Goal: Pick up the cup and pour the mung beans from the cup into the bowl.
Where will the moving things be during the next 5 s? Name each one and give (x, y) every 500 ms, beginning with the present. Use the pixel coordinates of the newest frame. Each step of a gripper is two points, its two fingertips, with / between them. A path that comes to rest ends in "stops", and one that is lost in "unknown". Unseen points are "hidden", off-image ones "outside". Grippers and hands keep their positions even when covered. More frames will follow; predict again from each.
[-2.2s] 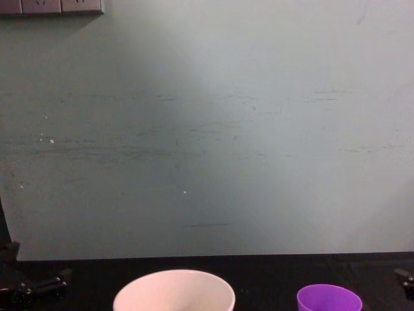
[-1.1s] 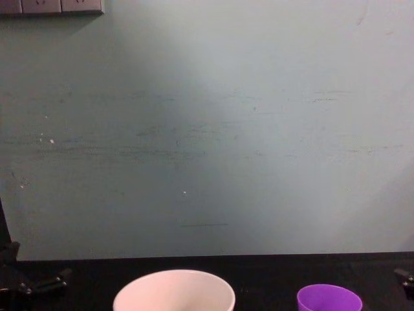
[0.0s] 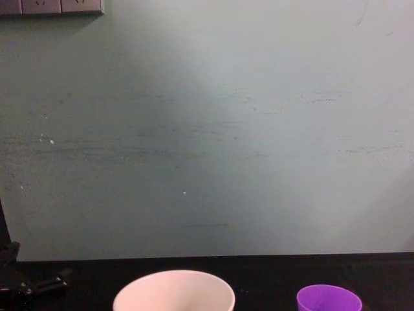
purple plastic cup: (329, 305) (329, 305) (329, 305) (329, 305) (328, 304) (324, 303) (321, 287) (319, 256) (318, 243) stops
robot's right gripper: outside outside outside/(358, 310) outside/(342, 304) outside/(333, 301) outside/(325, 305) (289, 294)/(323, 278) (286, 230)/(320, 221) stops

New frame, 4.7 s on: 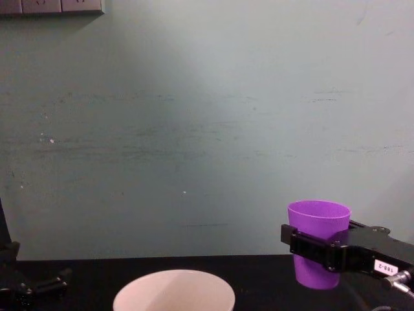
purple plastic cup: (318, 243) (318, 243) (318, 243) (318, 243) (318, 243) (318, 243) (316, 241) (301, 233) (272, 226) (243, 227) (228, 232)
robot's right gripper: (286, 231)/(319, 221) (286, 231)/(319, 221) (286, 231)/(319, 221) (286, 231)/(319, 221) (286, 231)/(319, 221) (286, 231)/(319, 221) (285, 231)/(319, 221) (269, 229)/(303, 208) (242, 234)/(272, 202) (218, 246)/(242, 205) (203, 261)/(219, 214)

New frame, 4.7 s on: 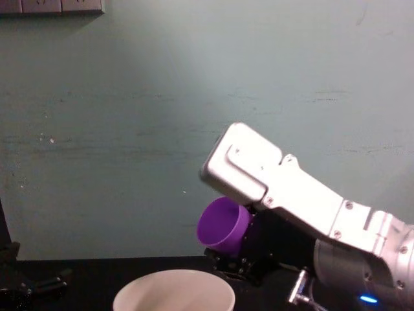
purple plastic cup: (233, 229) (225, 234) (217, 238) (212, 242) (211, 249) (210, 253) (210, 251) (206, 253) (204, 254) stops
mung beans: hidden hidden hidden hidden hidden (192, 277) (191, 275) (187, 277) (186, 280) (184, 283) (181, 287)
robot's right gripper: (210, 252)/(230, 208) (201, 263)/(214, 215) (202, 266)/(208, 217) (200, 264)/(201, 214) (200, 273)/(196, 223) (199, 278)/(190, 229) (198, 276)/(190, 227) (194, 278)/(184, 229) (195, 277)/(183, 229) (194, 278)/(180, 232) (193, 277)/(177, 232)

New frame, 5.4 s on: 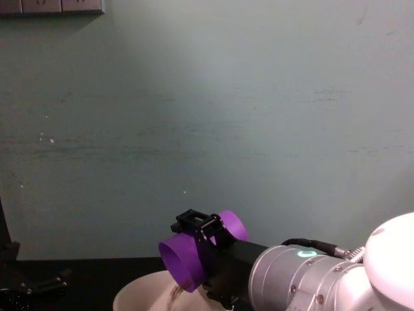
purple plastic cup: (201, 252) (201, 251) (201, 240) (238, 202) (276, 163) (283, 178) (284, 185) (290, 240) (289, 275) (290, 287) (289, 290)
robot's right gripper: (194, 275)/(175, 231) (197, 274)/(175, 233) (193, 263)/(177, 219) (221, 202)/(233, 155) (246, 178)/(275, 144) (253, 176)/(286, 157) (254, 180)/(286, 165) (260, 233)/(292, 217) (260, 276)/(290, 259) (261, 286)/(291, 271) (260, 291)/(290, 276)

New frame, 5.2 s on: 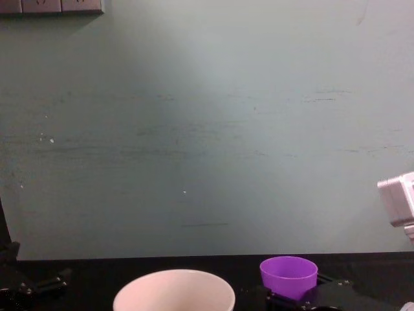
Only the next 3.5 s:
robot's right gripper: (261, 292)/(290, 276) (256, 298)/(293, 278) (260, 285)/(301, 265) (268, 256)/(309, 237) (339, 226)/(385, 216) (359, 261)/(407, 249) stops

